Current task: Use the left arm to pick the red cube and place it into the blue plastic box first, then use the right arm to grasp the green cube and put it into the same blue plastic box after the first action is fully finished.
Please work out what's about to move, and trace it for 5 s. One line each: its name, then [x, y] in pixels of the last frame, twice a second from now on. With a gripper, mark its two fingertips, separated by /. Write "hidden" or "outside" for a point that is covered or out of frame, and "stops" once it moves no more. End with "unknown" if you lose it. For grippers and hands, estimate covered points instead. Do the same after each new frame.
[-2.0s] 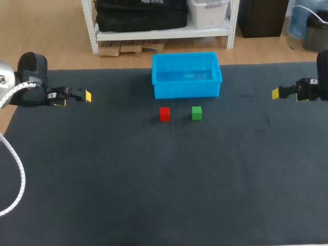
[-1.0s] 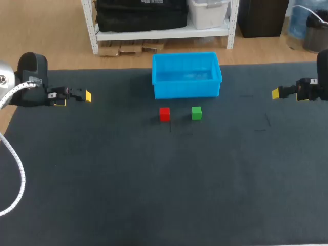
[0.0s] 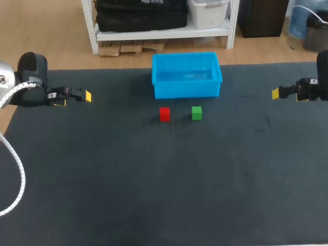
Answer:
robot's left gripper: [65, 102]/[88, 99] [66, 103]/[90, 100] [82, 100]/[106, 96] [95, 97]/[122, 95] [96, 96]/[123, 94] [108, 101]/[136, 98] [126, 91]/[154, 89] [136, 93]/[165, 92] [141, 100]/[169, 99] [147, 106]/[173, 104] [148, 112]/[174, 110]

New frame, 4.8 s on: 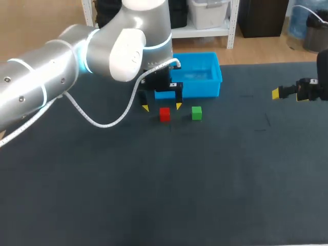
red cube: [165, 114] [165, 114] [165, 114] [164, 114] [163, 102] [160, 87] [154, 77] [148, 76] [150, 69] [159, 64] [167, 64]
robot's left gripper: [148, 109]/[174, 108] [147, 113]/[173, 112] [149, 114]/[171, 113] [158, 115]/[167, 114] [159, 107]/[168, 106] [156, 83]/[166, 83] [148, 80]/[158, 80] [144, 75]/[153, 75] [146, 69]/[154, 70] [158, 62]/[166, 62] [167, 63]/[174, 64]

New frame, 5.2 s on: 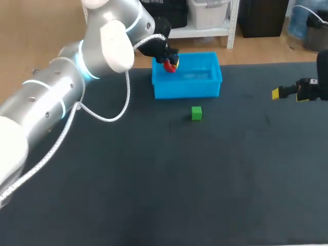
red cube: [170, 66] [171, 70] [171, 72] [172, 73] hidden hidden hidden hidden hidden hidden hidden
robot's left gripper: [168, 66]/[176, 67] [168, 70]/[175, 71] [168, 71]/[175, 72] [167, 72]/[179, 74] [163, 60]/[185, 64] [150, 57]/[173, 60] [139, 64]/[164, 67] [121, 92]/[147, 96] [108, 109]/[133, 114] [109, 109]/[132, 113] [110, 106]/[131, 111]

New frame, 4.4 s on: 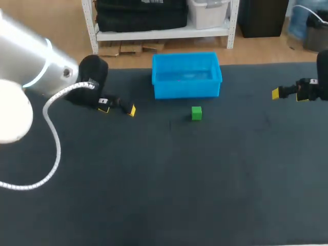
robot's right gripper: [273, 97]/[297, 98] [273, 97]/[297, 98] [263, 95]/[287, 93] [217, 97]/[242, 92] [206, 100]/[233, 94] [207, 105]/[235, 100] [191, 109]/[220, 106] [182, 113]/[209, 109] [185, 110]/[211, 106] [185, 112]/[211, 108] [185, 115]/[211, 111]

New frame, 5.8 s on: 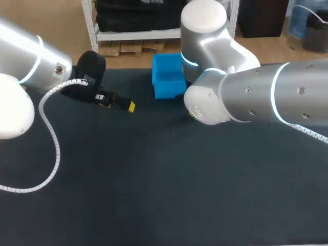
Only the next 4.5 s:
green cube: [198, 113] [200, 99] [202, 78] [201, 78] [202, 75] [199, 69] [198, 63] hidden hidden hidden
robot's right gripper: [194, 115]/[202, 114] [192, 99]/[202, 98] [197, 80]/[207, 80] [195, 79]/[205, 79] [194, 77]/[204, 77] [193, 70]/[202, 70] [191, 62]/[200, 62] [191, 66]/[199, 66] [191, 68]/[200, 68] [192, 70]/[200, 69]

